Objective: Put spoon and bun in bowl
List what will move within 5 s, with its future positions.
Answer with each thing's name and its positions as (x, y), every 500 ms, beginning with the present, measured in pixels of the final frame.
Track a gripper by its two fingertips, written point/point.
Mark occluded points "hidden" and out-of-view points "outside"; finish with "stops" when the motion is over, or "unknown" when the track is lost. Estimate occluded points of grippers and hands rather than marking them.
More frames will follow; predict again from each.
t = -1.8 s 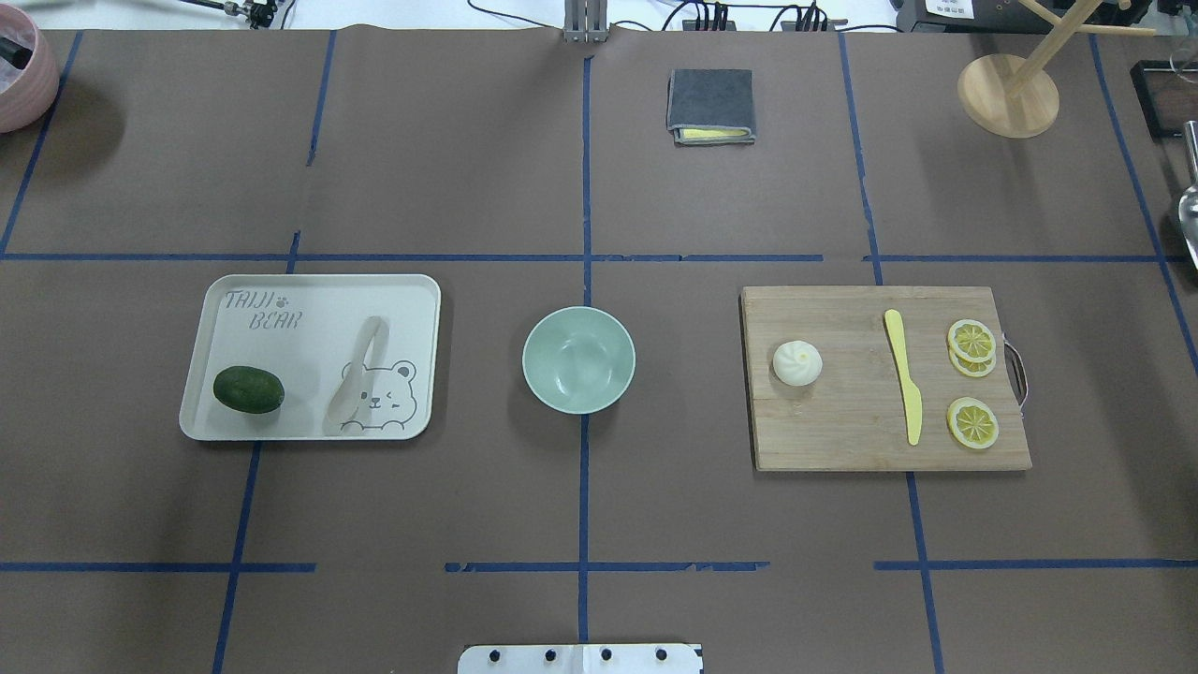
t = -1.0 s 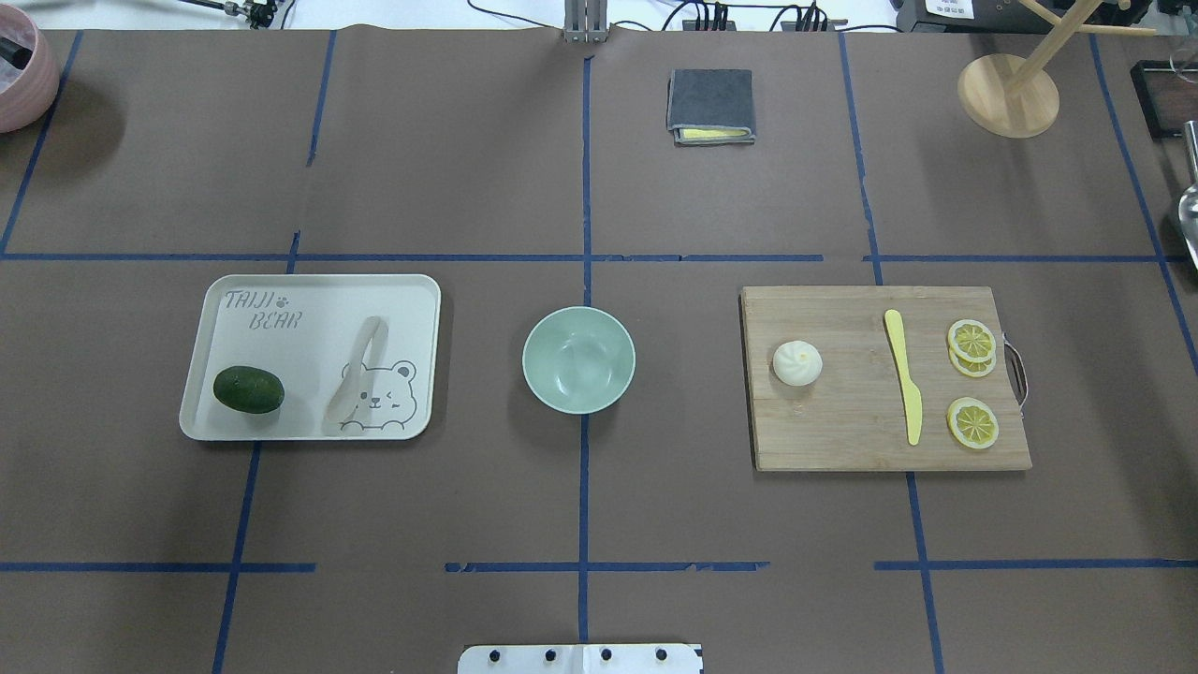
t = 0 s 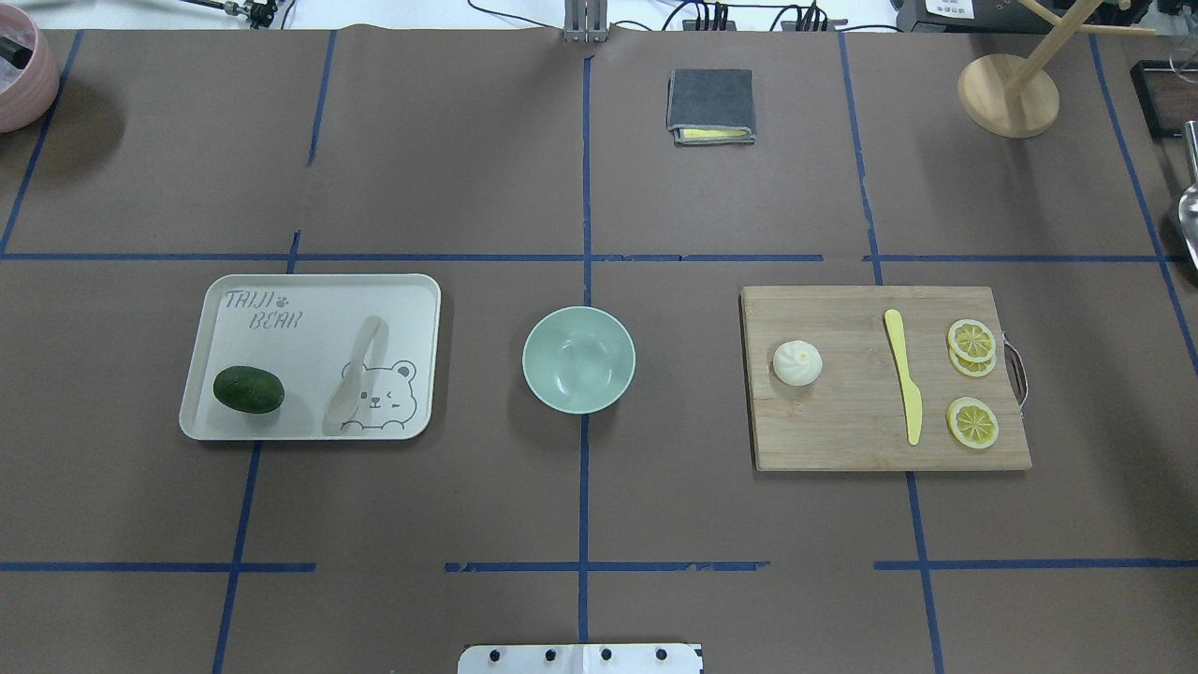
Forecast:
white soup spoon: (352, 378) (352, 378) (352, 378) (352, 378) (352, 378) (352, 378) (356, 375) (385, 362) (453, 333) (539, 340) (566, 347)
robot's left gripper: outside (105, 120)/(161, 162) (236, 235)/(299, 260) (319, 319)/(381, 330) (334, 336)/(389, 345) (346, 345)/(385, 352) (363, 348)/(375, 350) (398, 331)/(410, 329) (464, 305)/(475, 299) (539, 327)/(549, 320) (546, 342)/(558, 334)

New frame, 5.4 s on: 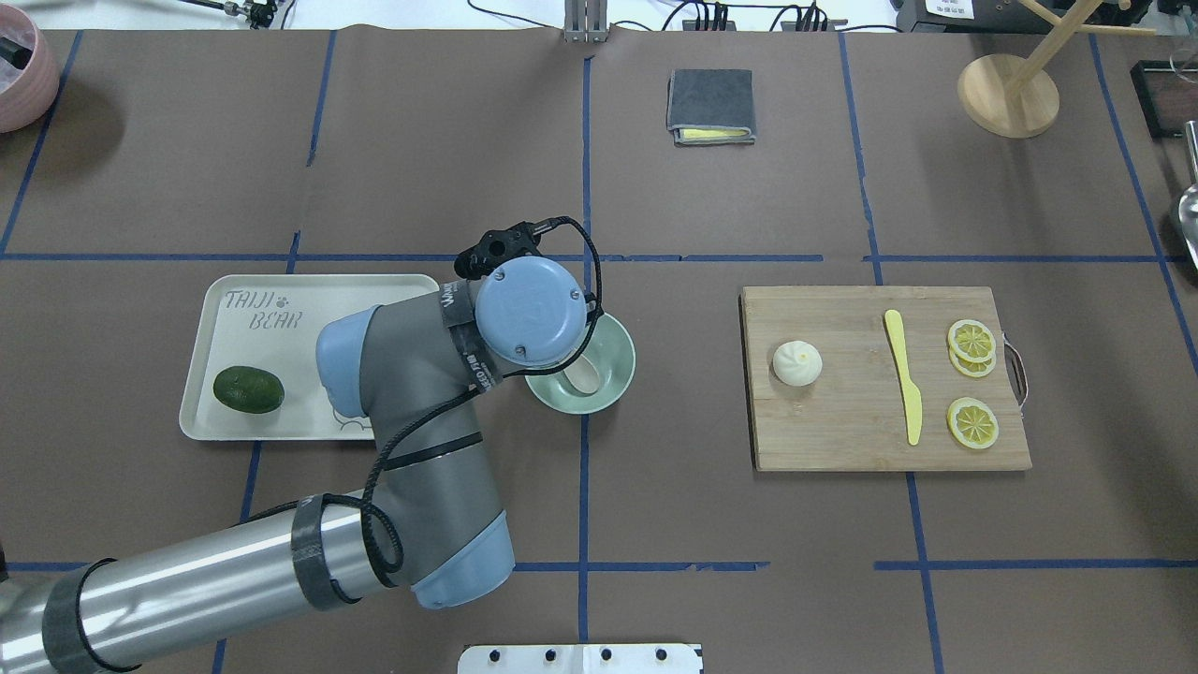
white bun: (797, 363) (797, 363) (797, 363) (797, 363) (797, 363) (797, 363) (794, 362) (760, 359) (639, 368) (582, 379) (584, 386)
robot's left gripper: (501, 352)/(552, 332) (380, 279)/(456, 287) (125, 165)/(196, 189) outside outside stops
robot's right gripper: outside outside (1168, 227)/outside (982, 271)/(1055, 263) (841, 346)/(913, 339) (774, 357)/(837, 349) (780, 355)/(811, 351) (733, 326)/(741, 325) (608, 321)/(614, 322) (549, 336)/(584, 340) (571, 300)/(647, 304)

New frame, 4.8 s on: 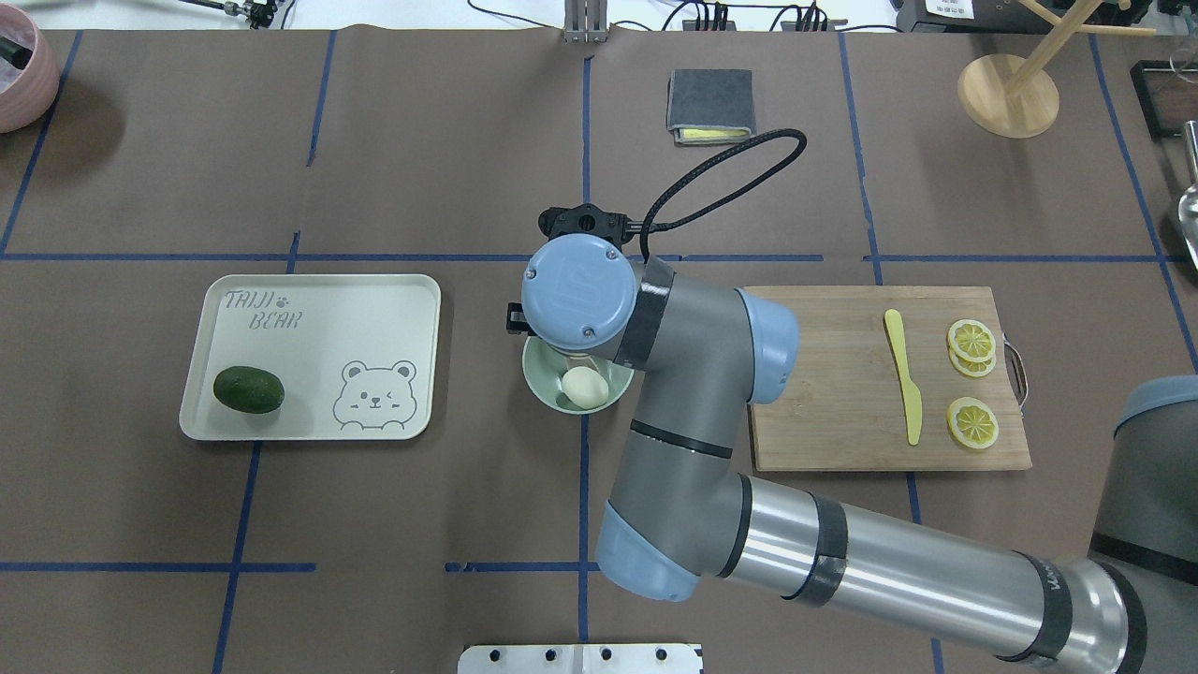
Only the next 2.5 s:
robot's right gripper: (547, 327)/(613, 332) (680, 242)/(759, 237) (988, 190)/(1061, 165) outside outside outside

